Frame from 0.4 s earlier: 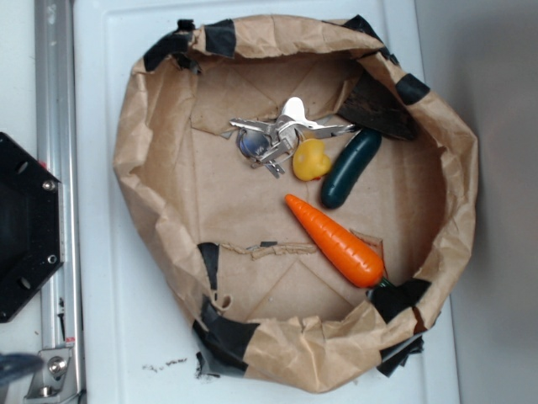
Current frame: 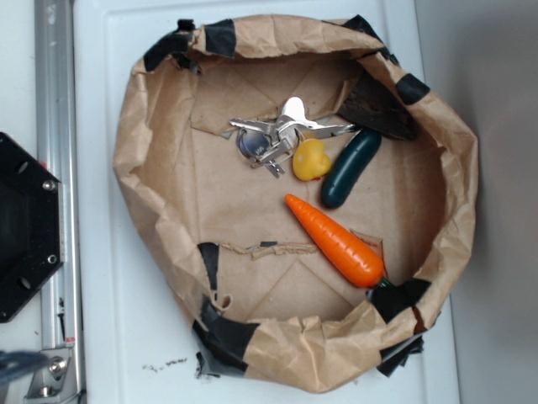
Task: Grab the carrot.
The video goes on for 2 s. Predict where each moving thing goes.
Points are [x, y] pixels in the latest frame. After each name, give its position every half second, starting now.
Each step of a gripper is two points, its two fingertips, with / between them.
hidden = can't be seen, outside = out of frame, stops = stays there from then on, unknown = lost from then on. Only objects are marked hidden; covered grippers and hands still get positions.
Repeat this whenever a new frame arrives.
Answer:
black robot gripper: outside [254, 234]/[284, 151] [299, 248]/[333, 183] [322, 262]/[358, 214] [326, 261]/[354, 224]

